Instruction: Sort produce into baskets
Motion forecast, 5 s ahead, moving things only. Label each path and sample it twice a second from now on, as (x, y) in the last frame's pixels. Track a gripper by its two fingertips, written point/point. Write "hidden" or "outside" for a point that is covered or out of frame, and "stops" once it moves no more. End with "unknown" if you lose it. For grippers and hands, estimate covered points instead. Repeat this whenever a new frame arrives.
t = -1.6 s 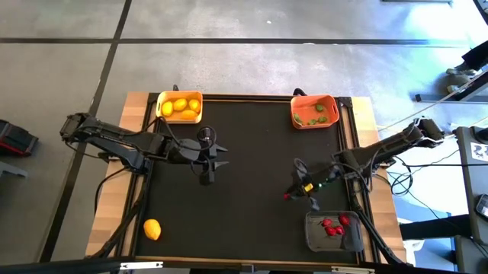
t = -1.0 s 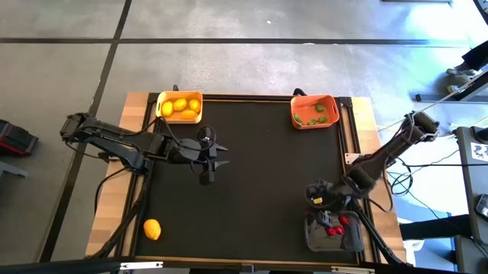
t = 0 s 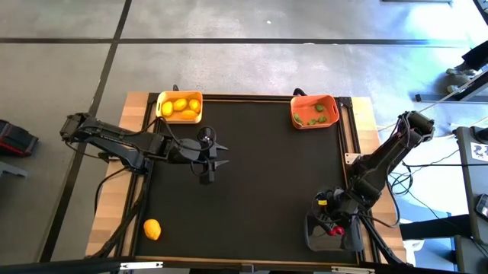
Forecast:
yellow lemon: (152, 229) (152, 229) (152, 229) (152, 229) (152, 229) (152, 229) (152, 229) hidden (148, 235) (144, 237) (143, 238)
left gripper: (229, 150)/(230, 161) (220, 158)/(221, 169) (211, 166)/(213, 176) (210, 164)/(211, 175) (195, 179)/(191, 188) (174, 203)/(163, 205) (158, 224)/(145, 221) (156, 233)/(143, 228) (155, 240)/(140, 231) (152, 240)/(139, 230) (155, 238)/(140, 230)
right gripper: (310, 217)/(316, 221) (309, 208)/(311, 215) (307, 199)/(307, 209) (298, 181)/(296, 191) (296, 171)/(292, 182) stops

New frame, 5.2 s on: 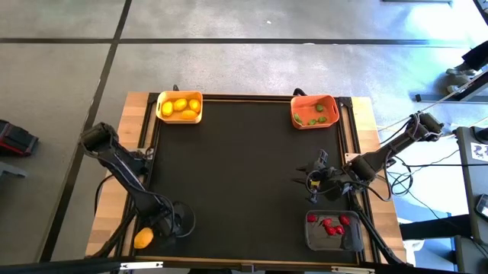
yellow lemon: (143, 238) (143, 239) (142, 245) (140, 248) (140, 248) (140, 248) (140, 250) stops
left gripper: (157, 238)/(142, 228) (153, 239)/(139, 230) (148, 245)/(136, 235) (147, 248)/(134, 238) (147, 248)/(134, 239) (147, 248)/(135, 239) (150, 248)/(137, 239) (153, 248)/(140, 240) (150, 247)/(137, 238) (146, 247)/(133, 239) (146, 249)/(133, 242)

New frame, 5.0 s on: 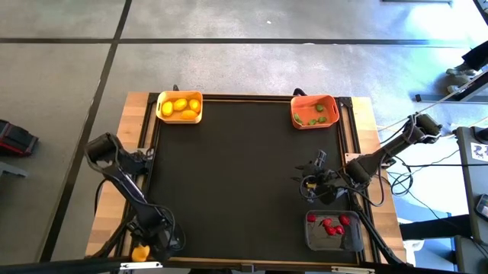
yellow lemon: (141, 253) (141, 251) (140, 251) (140, 252) (144, 244) (161, 215) (178, 170) hidden hidden hidden hidden
left gripper: (146, 249)/(133, 242) (148, 250)/(135, 241) (150, 251)/(136, 241) (150, 252)/(136, 242) (153, 244)/(140, 234) (168, 215)/(156, 209) (184, 167)/(177, 173) (187, 136)/(185, 147) (183, 117)/(185, 127) (178, 109)/(184, 119) (173, 110)/(181, 119)
right gripper: (294, 167)/(291, 178) (294, 167)/(291, 178) (294, 167)/(291, 178) (294, 167)/(290, 178) (294, 167)/(290, 178) (294, 167)/(290, 177) (294, 163)/(289, 173) (293, 158)/(288, 168) (291, 152)/(289, 162) stops

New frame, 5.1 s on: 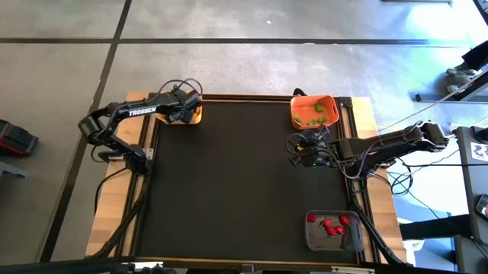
left gripper: (172, 110)/(180, 119) (179, 112)/(186, 121) (187, 114)/(192, 123) (194, 116)/(197, 124) (201, 135)/(203, 139) (204, 148)/(204, 150) (201, 153)/(201, 156) (198, 156)/(198, 158) (196, 154)/(196, 157) stops
right gripper: (291, 149)/(289, 159) (290, 149)/(288, 159) (289, 150)/(288, 160) (289, 150)/(287, 160) (289, 150)/(287, 160) (289, 150)/(287, 160) (289, 150)/(287, 160) (289, 151)/(288, 160) (290, 152)/(289, 158) (291, 155)/(291, 159) (293, 163)/(293, 168)

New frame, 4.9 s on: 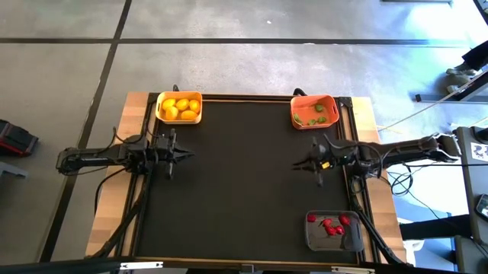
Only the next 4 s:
right gripper: (292, 164)/(292, 169) (299, 159)/(299, 164) (304, 156)/(303, 160) stops

